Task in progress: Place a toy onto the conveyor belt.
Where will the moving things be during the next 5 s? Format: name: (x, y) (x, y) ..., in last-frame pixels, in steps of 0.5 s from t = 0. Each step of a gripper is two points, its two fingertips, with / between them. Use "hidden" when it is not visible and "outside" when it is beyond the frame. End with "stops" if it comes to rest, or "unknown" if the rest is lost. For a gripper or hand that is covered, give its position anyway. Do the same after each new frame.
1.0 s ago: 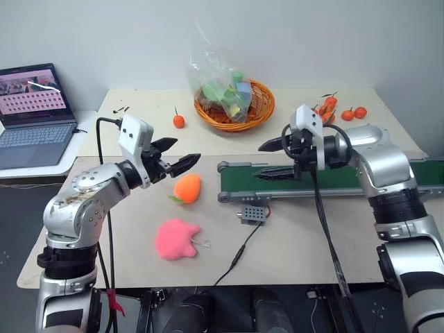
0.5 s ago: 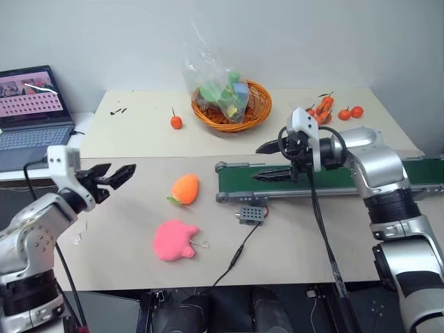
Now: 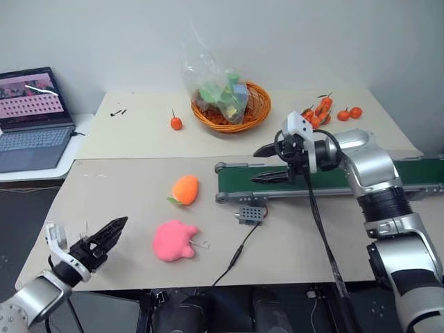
pink plush toy: (175, 240) (171, 242) (182, 239) (172, 219) (146, 148) (158, 160) (185, 164) (212, 162) (233, 171) (256, 170) (294, 169)
left gripper: (123, 225)/(128, 217) (157, 244)/(161, 230) (170, 240)/(173, 232) (162, 220)/(164, 214) (138, 151)/(140, 147) (156, 160)/(158, 168) (188, 164)/(186, 173) (215, 164)/(212, 172) (231, 168)/(229, 180) (225, 148)/(232, 180) (195, 154)/(213, 176)
right gripper: (249, 179)/(253, 155) (251, 176)/(255, 151) (255, 176)/(260, 151) (254, 176)/(259, 151) (251, 176)/(255, 152) (251, 175)/(255, 151) (253, 174)/(258, 148) (259, 174)/(266, 149) (265, 176)/(275, 151) (266, 175)/(275, 150) (260, 175)/(267, 149)

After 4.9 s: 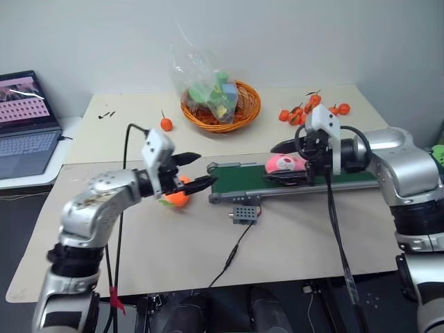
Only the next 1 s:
pink plush toy: (286, 169) (325, 169) (355, 166)
left gripper: (201, 155)/(218, 178) (172, 149)/(191, 167) (178, 147)/(198, 165)
right gripper: (262, 176)/(270, 151) (253, 170)/(257, 144) (250, 169)/(254, 144)

